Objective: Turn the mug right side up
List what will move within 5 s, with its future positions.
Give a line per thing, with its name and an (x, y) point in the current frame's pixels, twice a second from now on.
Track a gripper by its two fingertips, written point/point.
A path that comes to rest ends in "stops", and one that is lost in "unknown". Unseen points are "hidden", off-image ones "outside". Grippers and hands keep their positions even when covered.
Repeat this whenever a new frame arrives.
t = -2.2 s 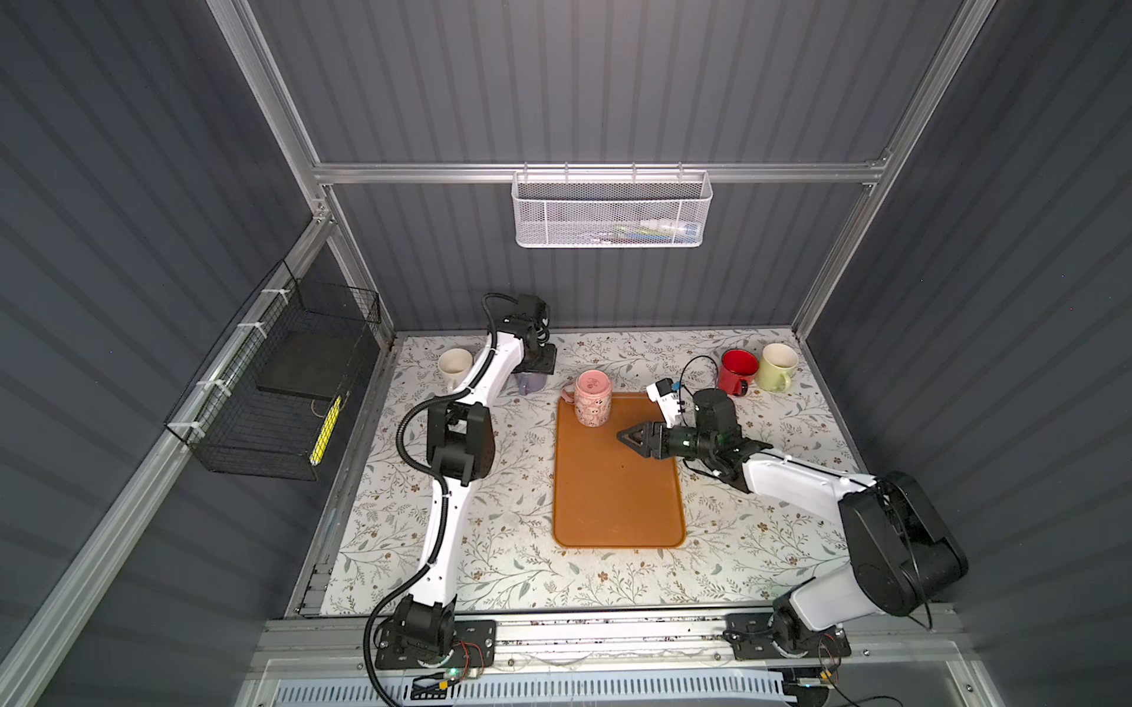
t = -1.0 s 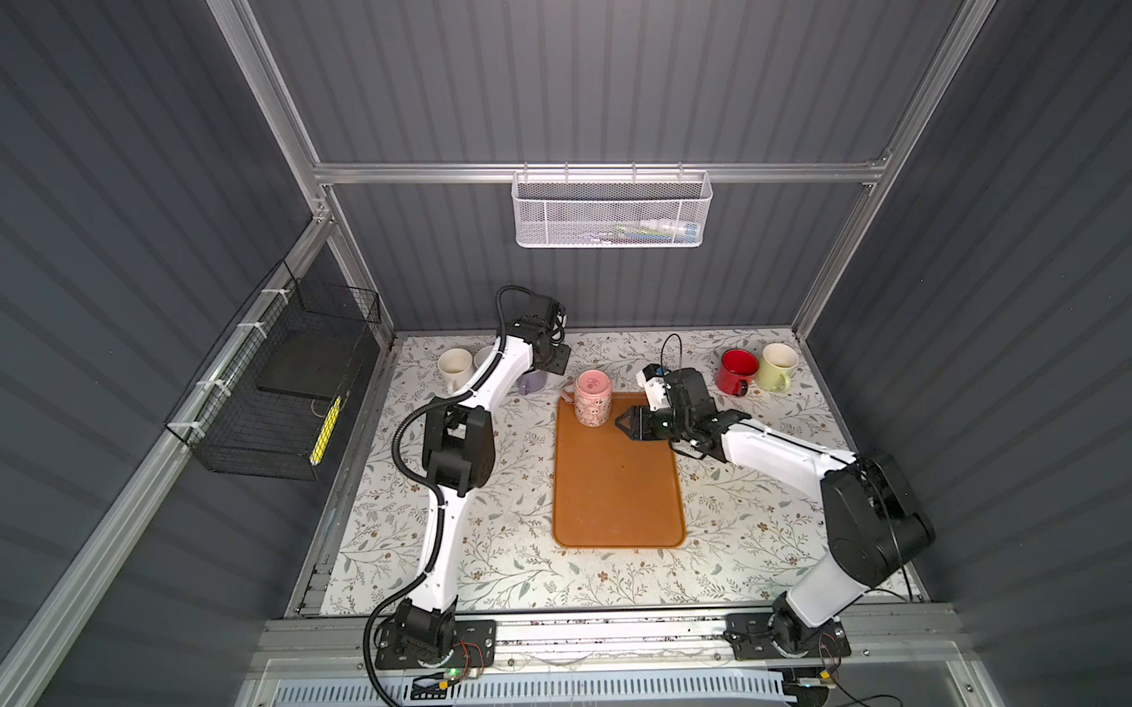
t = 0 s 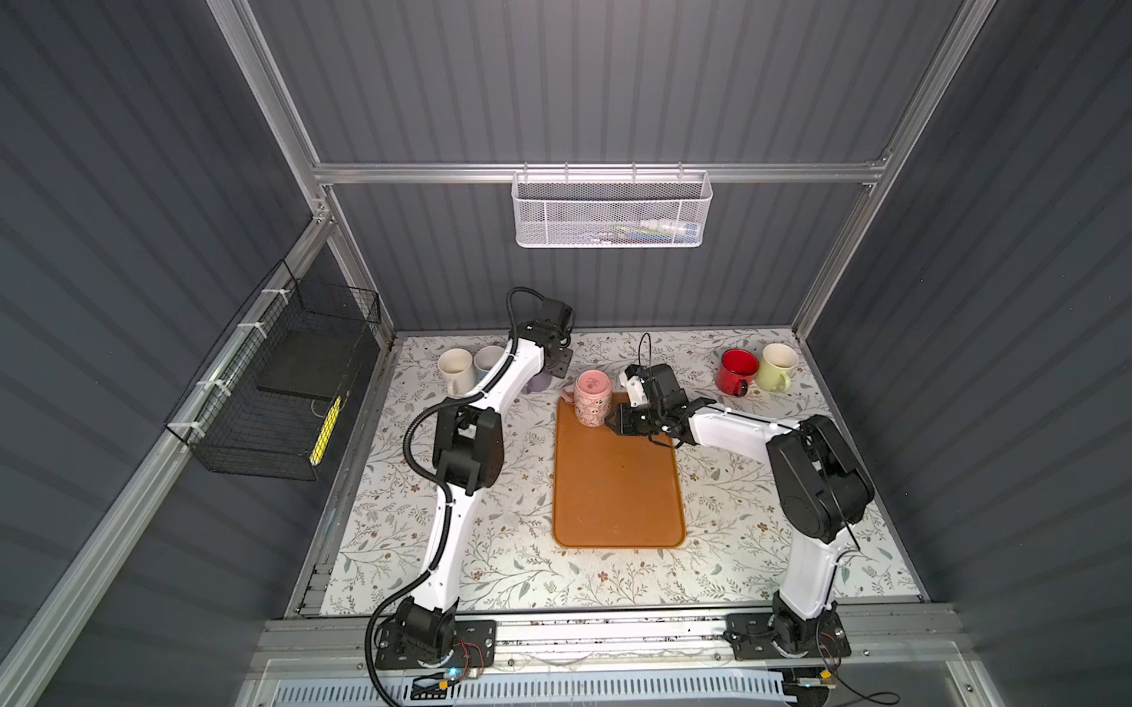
robot's left gripper: (538, 359)/(558, 366) (526, 361)/(547, 365) (533, 351)/(556, 356) (546, 349)/(568, 354) (556, 360)/(576, 366) (559, 367)/(578, 373) (559, 373)/(578, 378) (556, 390)/(575, 394) (558, 405)/(578, 408) stops
robot's right gripper: (604, 422)/(614, 422) (604, 420)/(613, 420) (603, 418)/(613, 419) (601, 412)/(610, 413) (598, 411)/(606, 412) (599, 412)/(607, 412) (603, 413)/(611, 413) (607, 413)/(616, 413) (609, 413)/(619, 413) (614, 417)/(627, 417) (627, 414)/(641, 414)

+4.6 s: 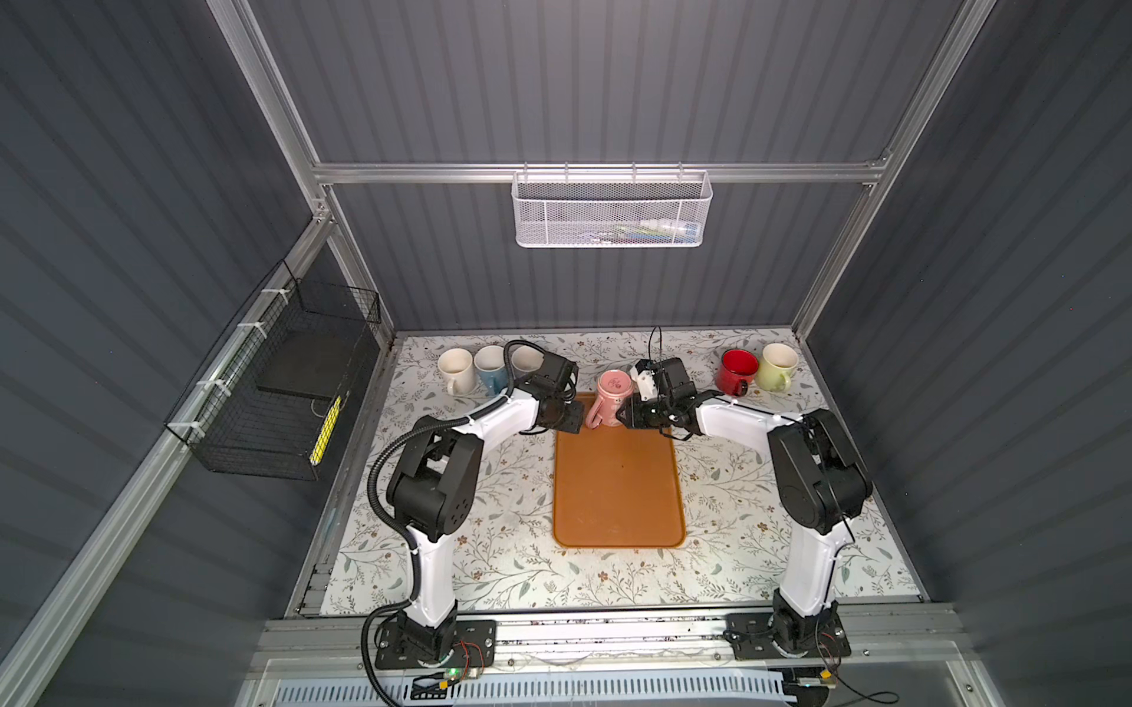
pink patterned mug: (612, 398) (612, 398) (612, 398) (614, 398) (614, 398) (614, 398) (614, 399) (612, 401) (615, 387) (621, 374) (619, 365)
robot's left gripper: (562, 418)/(581, 422) (558, 412)/(579, 417) (568, 414)/(590, 424) (581, 407)/(601, 420) (585, 408)/(603, 423) (586, 410)/(600, 423) (590, 418)/(595, 422) (589, 419)/(593, 423) (591, 408)/(596, 412) (601, 399)/(606, 403) (604, 394)/(609, 396)
robot's right gripper: (616, 416)/(629, 416) (632, 418)/(646, 418) (645, 419)/(661, 419) (655, 425)/(674, 424) (657, 426)/(676, 426) (658, 428)/(677, 428) (659, 429)/(678, 429) (659, 431)/(678, 430) (660, 434)/(679, 434) (670, 434)/(686, 437) (671, 427)/(684, 430)

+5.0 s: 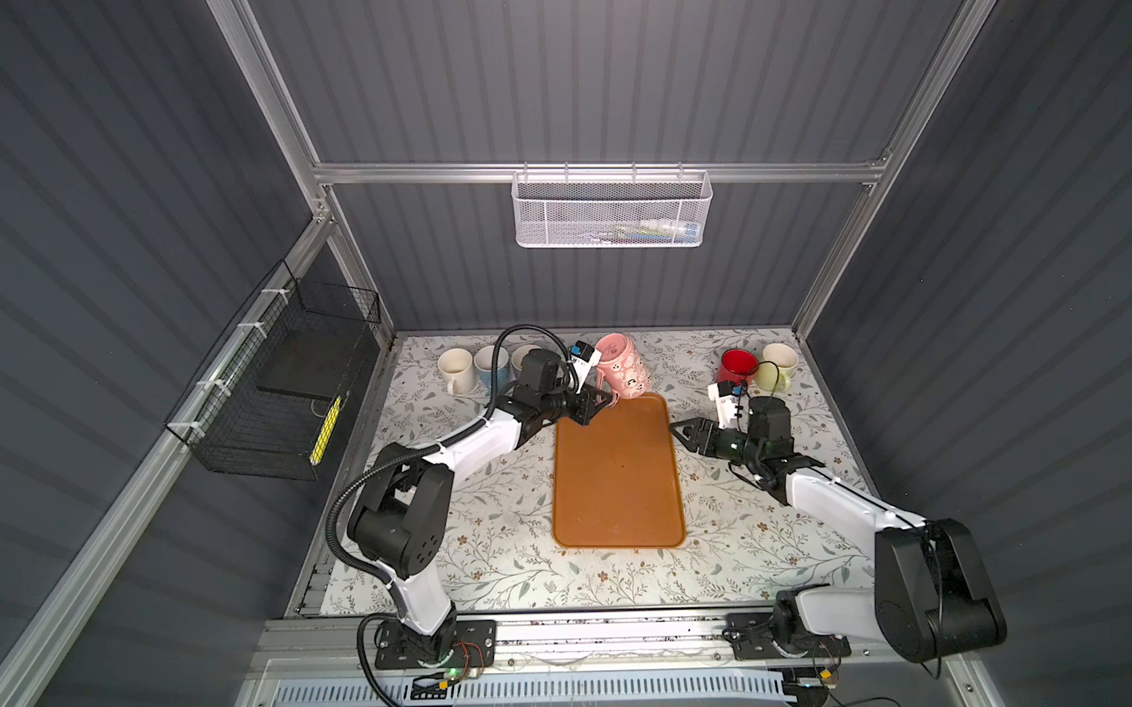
pink patterned mug: (621, 366) (601, 346) (605, 345) (615, 346) (617, 341) (621, 339) (627, 341) (631, 345) (633, 351) (635, 357) (642, 383)
robot's left gripper: (605, 394)/(609, 396) (596, 379)/(600, 379) (602, 377)/(606, 378) (611, 379)/(614, 379) (614, 377)/(618, 378) (618, 376)/(621, 377) (626, 378)/(628, 379) (631, 382)/(633, 383) (632, 384)/(634, 384) (629, 389)/(634, 389) (623, 385)/(629, 386)
robot's right gripper: (670, 427)/(684, 430) (671, 419)/(680, 420) (661, 399)/(665, 399) (649, 375)/(649, 373) (636, 359)/(635, 355) (630, 357)/(629, 354) (633, 353)/(632, 351) (635, 354)/(634, 352) (635, 355)/(634, 354) (637, 358)/(637, 358) (641, 374)/(642, 375)

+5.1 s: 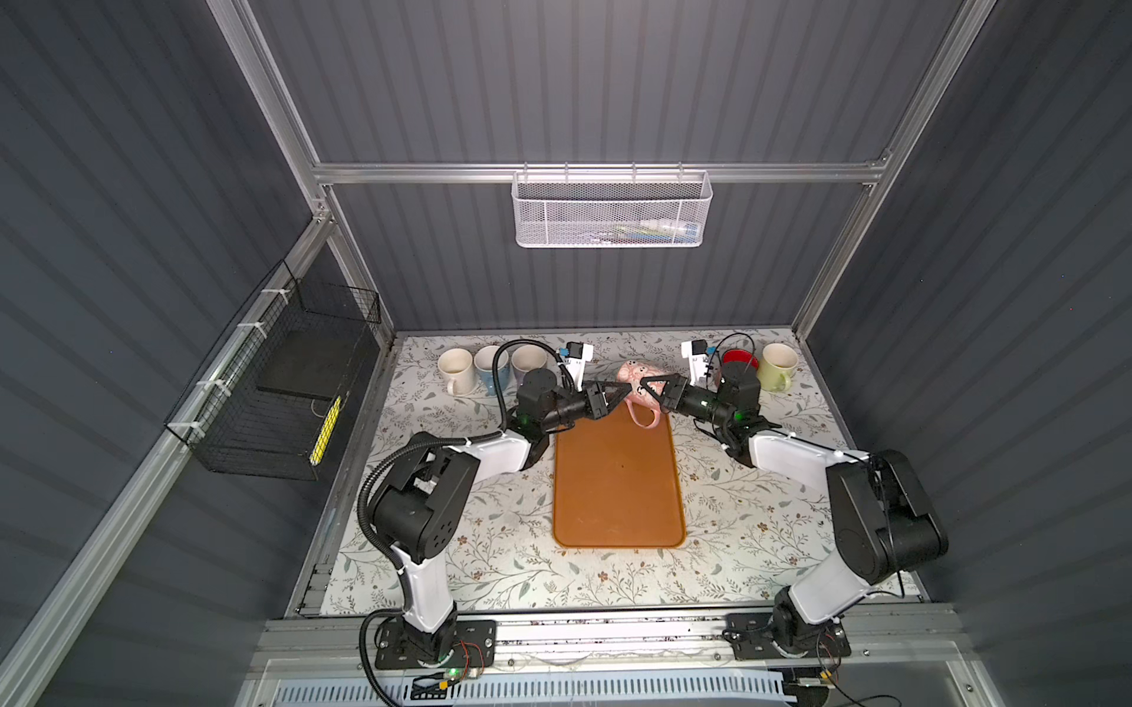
pink patterned mug: (644, 389) (649, 398) (668, 402) (692, 391) (702, 380) stops
robot's left gripper: (622, 386)/(629, 386) (616, 389)/(625, 391) (595, 394)/(607, 398) (569, 393)/(582, 399) (550, 408)/(564, 413) (537, 414)/(551, 419) (534, 418)/(548, 423) stops
robot's right gripper: (641, 381)/(643, 382) (642, 392)/(644, 393) (656, 399)/(659, 400) (672, 381)/(676, 380) (679, 372)/(683, 371) stops

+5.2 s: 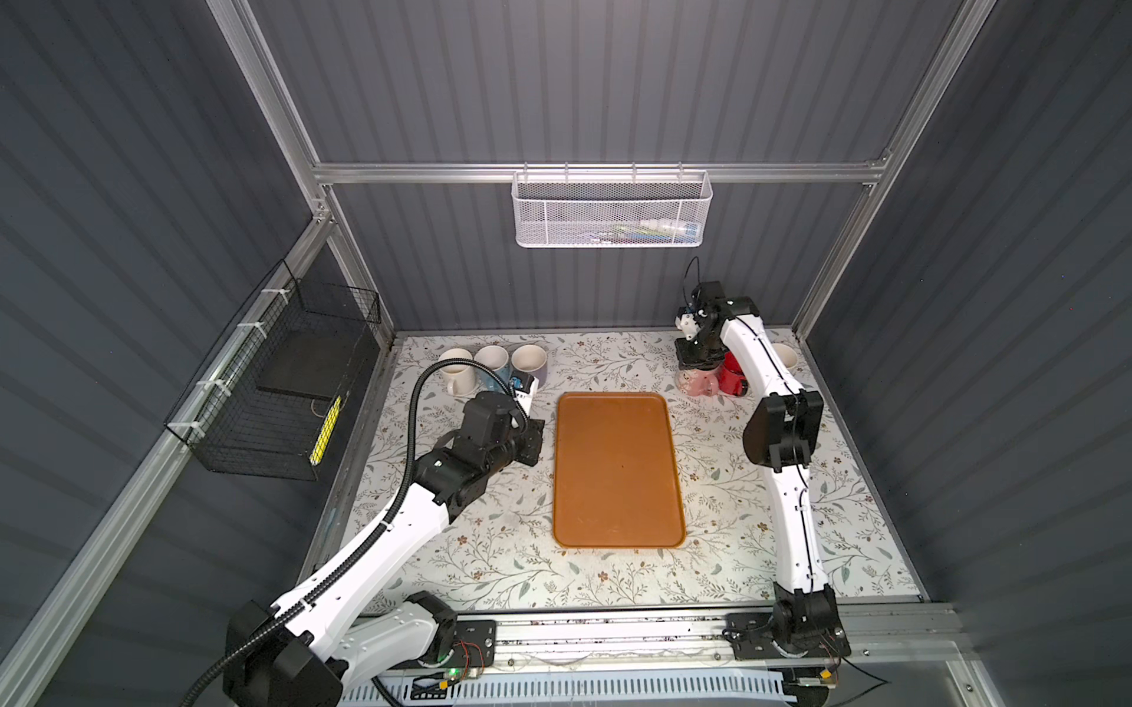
robot's left gripper: (531, 420)/(544, 425) (531, 420)/(544, 425) (531, 420)/(544, 425) (531, 420)/(544, 425) (531, 420)/(544, 425) (528, 418)/(543, 423) (516, 416)/(538, 422) (493, 407)/(521, 409) (457, 428)/(491, 424) (427, 452)/(469, 442) (413, 448)/(456, 434)
robot's right gripper: (678, 368)/(685, 367) (678, 366)/(686, 365) (680, 362)/(691, 361) (681, 357)/(693, 356) (681, 354)/(696, 354) (690, 325)/(709, 324) (708, 337)/(729, 336) (732, 379)/(758, 379) (744, 427)/(779, 430) (744, 434)/(792, 444) (746, 417)/(793, 427)

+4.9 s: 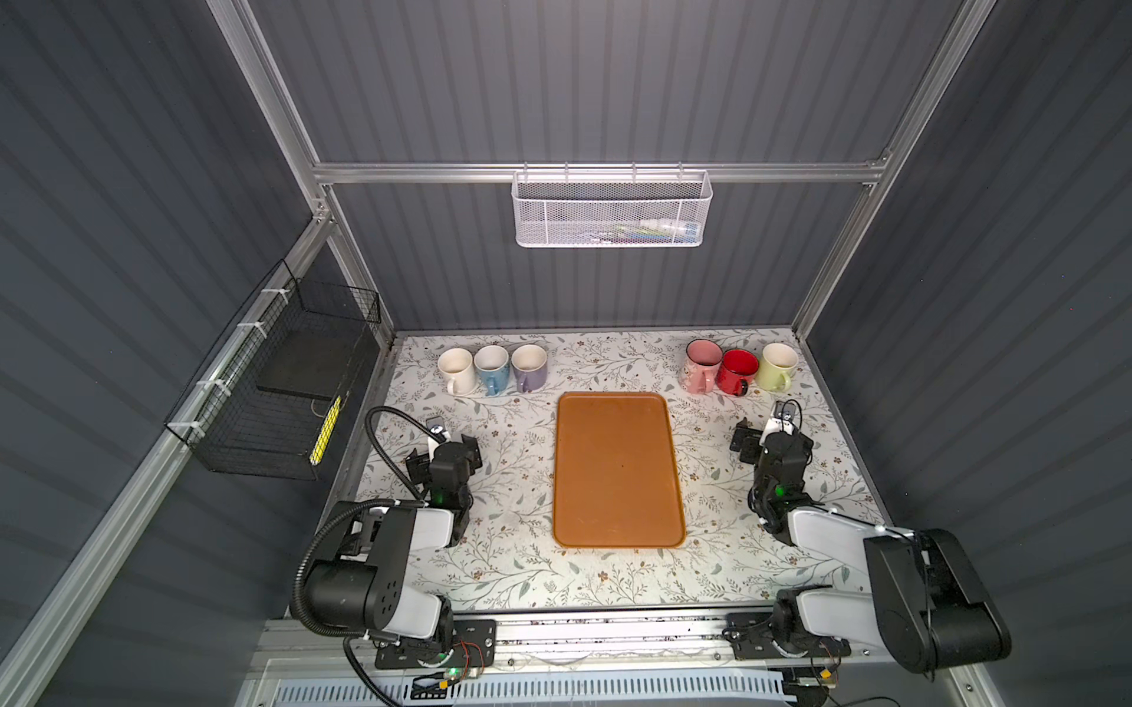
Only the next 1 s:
robot's left gripper: (417, 451)/(460, 438) (419, 448)/(460, 437) (433, 429)/(474, 423)

